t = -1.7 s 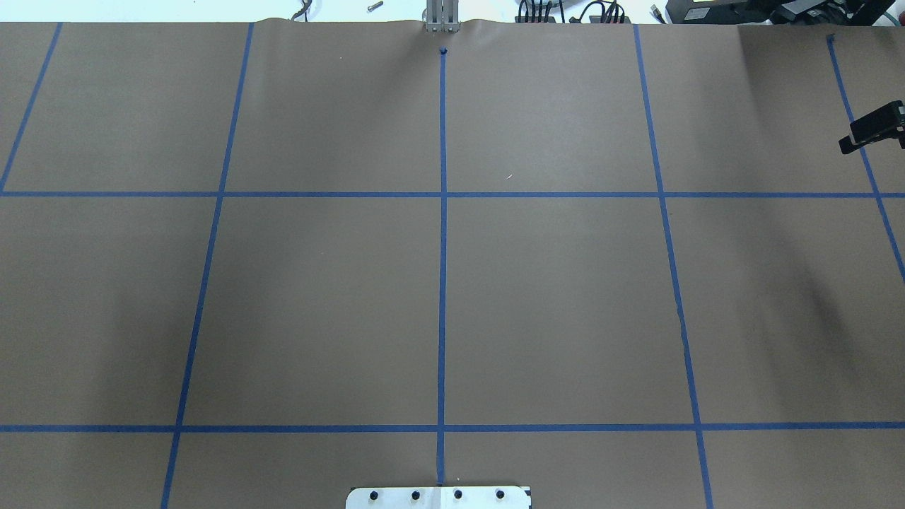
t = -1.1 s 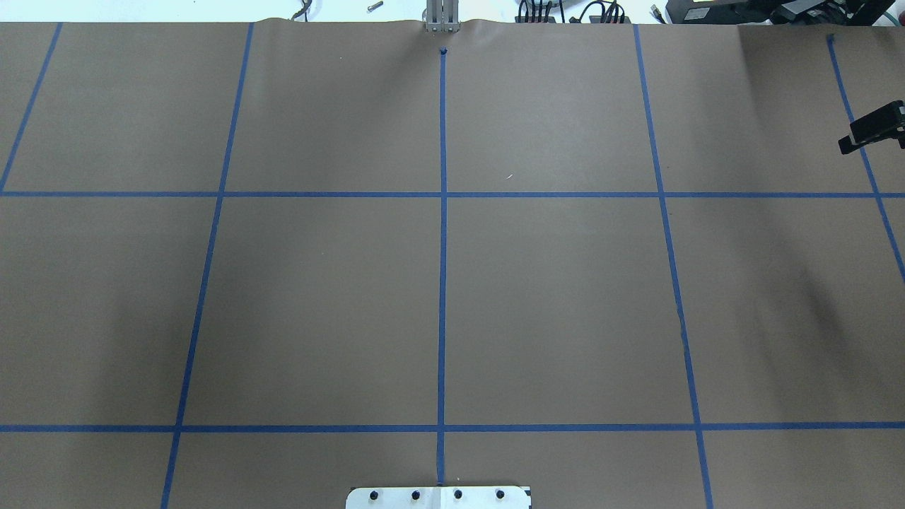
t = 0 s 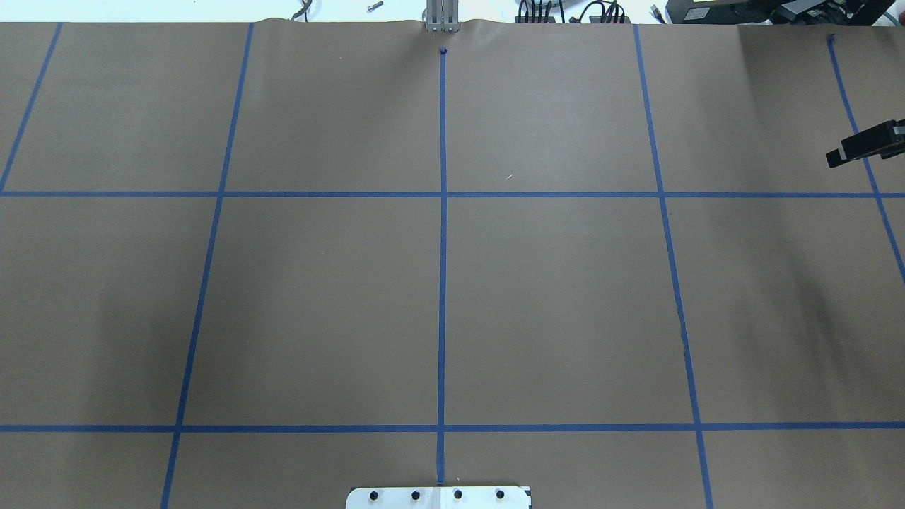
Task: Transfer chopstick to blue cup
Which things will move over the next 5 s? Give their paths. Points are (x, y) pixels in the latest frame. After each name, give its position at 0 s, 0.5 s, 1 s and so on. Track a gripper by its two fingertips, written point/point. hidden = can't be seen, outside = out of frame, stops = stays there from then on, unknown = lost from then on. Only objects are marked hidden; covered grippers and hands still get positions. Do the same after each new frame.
robot's right gripper: (832, 160)/(879, 153) (822, 163)/(871, 160) (808, 167)/(857, 167) (796, 172)/(845, 174) (786, 174)/(835, 177) (783, 176)/(832, 179) (785, 175)/(835, 177) (787, 174)/(837, 176) (788, 174)/(838, 177) (787, 175)/(838, 178) (780, 181)/(830, 183)

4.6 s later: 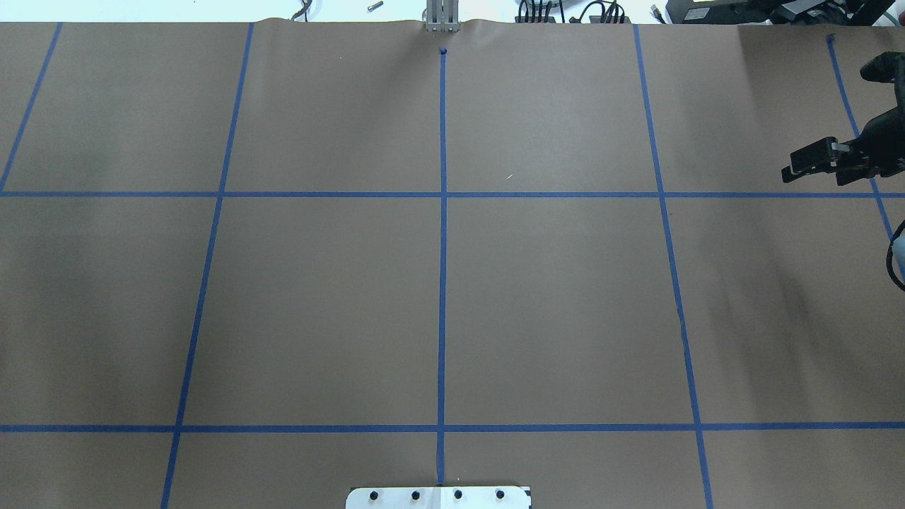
blue cup: hidden hidden hidden (20, 195) (223, 199) (375, 202) (426, 221) (445, 229) stops
robot's left gripper: outside outside outside outside (238, 173)/(241, 172) (400, 182)/(403, 181) (449, 207)/(452, 206) (455, 222)/(473, 219) (414, 190)/(468, 178) (357, 176)/(414, 163) (350, 176)/(407, 164)
robot's right gripper: (787, 176)/(837, 178) (779, 181)/(829, 183) (776, 180)/(826, 182) (776, 178)/(826, 180) (782, 172)/(833, 173) (789, 167)/(840, 169) (790, 167)/(841, 169) (790, 170)/(842, 171) (862, 169)/outside outside outside

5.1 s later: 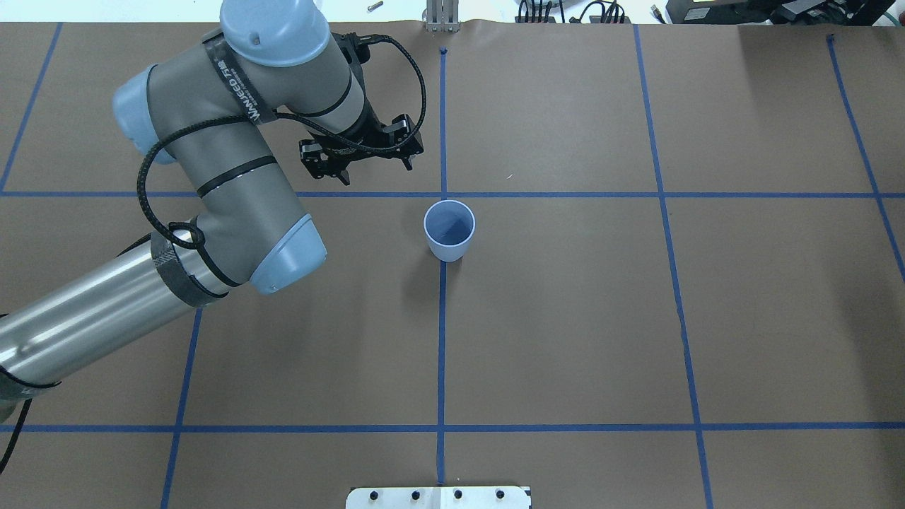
pink chopstick: hidden hidden hidden hidden hidden hidden hidden (765, 121) (564, 132) (477, 149) (471, 180)
robot's left gripper: (349, 177)/(405, 164) (344, 180)/(400, 168) (345, 181)/(400, 168) (345, 181)/(401, 168) (346, 183)/(401, 171) (343, 185)/(399, 172) (287, 174)/(342, 162) (201, 159)/(257, 154) (185, 162)/(241, 160) stops
robot's right gripper: outside outside outside outside outside outside outside (798, 91)/(805, 94) (581, 116)/(587, 120) (492, 134)/(498, 138) (489, 160)/(495, 163)

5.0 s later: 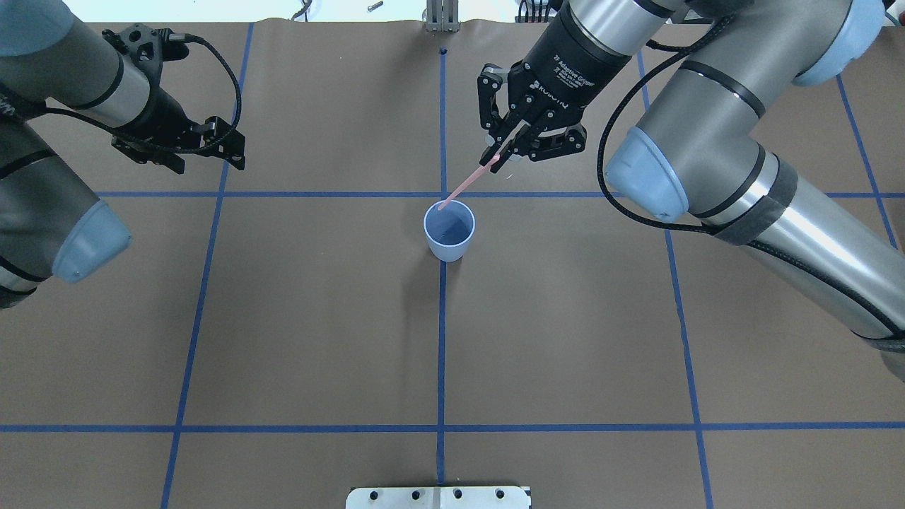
pink chopstick: (471, 180) (482, 188) (481, 204) (476, 218) stops
robot's left gripper: (185, 165)/(241, 163) (186, 165)/(241, 163) (186, 166)/(241, 163) (186, 166)/(241, 164) (174, 156)/(230, 156) (114, 139)/(170, 147) (20, 133)/(74, 144) outside/(42, 149) outside/(50, 142) stops
robot's right gripper: (489, 160)/(495, 163) (504, 173)/(510, 177) (498, 183)/(505, 187) (487, 173)/(516, 190) (549, 117)/(583, 141) (709, 98)/(763, 119) (800, 133)/(856, 131) (852, 130)/outside (834, 132)/(888, 119) (826, 139)/(878, 125) (821, 139)/(874, 131)

